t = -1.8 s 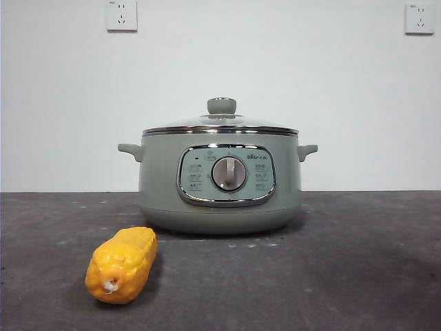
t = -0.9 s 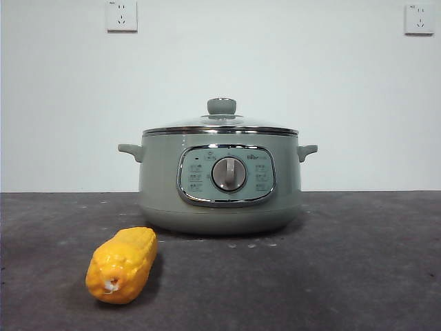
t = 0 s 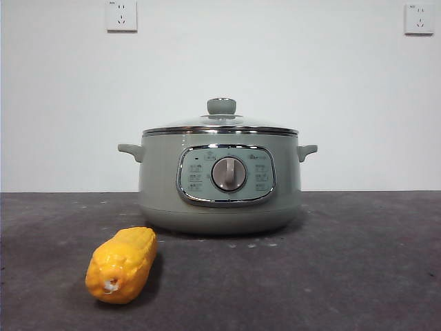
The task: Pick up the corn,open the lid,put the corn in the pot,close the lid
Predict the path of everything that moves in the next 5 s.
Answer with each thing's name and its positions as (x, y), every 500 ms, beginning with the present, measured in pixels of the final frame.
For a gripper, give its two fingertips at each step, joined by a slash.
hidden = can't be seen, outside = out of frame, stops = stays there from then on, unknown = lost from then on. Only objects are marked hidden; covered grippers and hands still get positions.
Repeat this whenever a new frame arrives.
yellow corn cob: (122, 265) (122, 265) (122, 265) (122, 265) (122, 265) (125, 265) (153, 203) hidden hidden hidden hidden
right gripper: outside outside (332, 36)/(338, 37) (190, 78)/(255, 116) (87, 169)/(192, 201) (94, 252)/(176, 254) (121, 202)/(168, 197) outside outside outside outside

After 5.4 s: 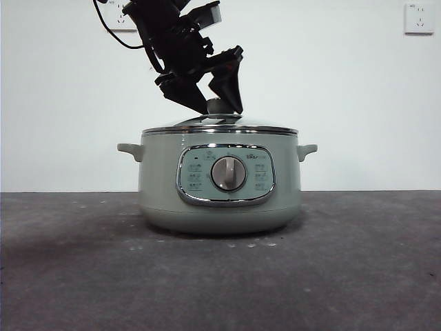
glass pot lid with knob: (220, 122) (219, 114) (212, 77) hidden hidden hidden hidden hidden hidden (103, 12) (188, 54)
left gripper: (209, 115)/(241, 113) (209, 105)/(237, 103) (200, 63)/(229, 59) outside outside outside outside outside outside outside (171, 37)/(207, 30)
right gripper: outside outside outside outside outside (212, 82)/(234, 81) (204, 164)/(223, 163) (201, 166)/(241, 173) outside outside outside

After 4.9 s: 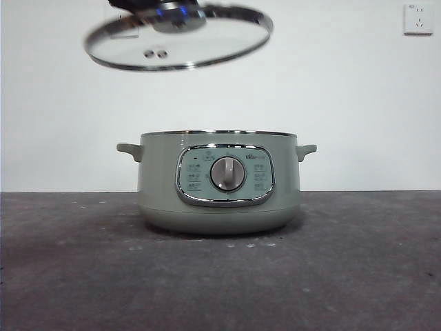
glass pot lid with knob: (179, 36) (208, 92) (220, 113) (221, 118) (220, 121) stops
left gripper: (160, 19)/(198, 11) (195, 77)/(225, 72) (209, 101)/(237, 98) (210, 109)/(238, 105) (211, 113)/(238, 110) (210, 114)/(237, 112) (207, 114)/(237, 113) (202, 100)/(235, 95) (194, 63)/(229, 50) outside outside

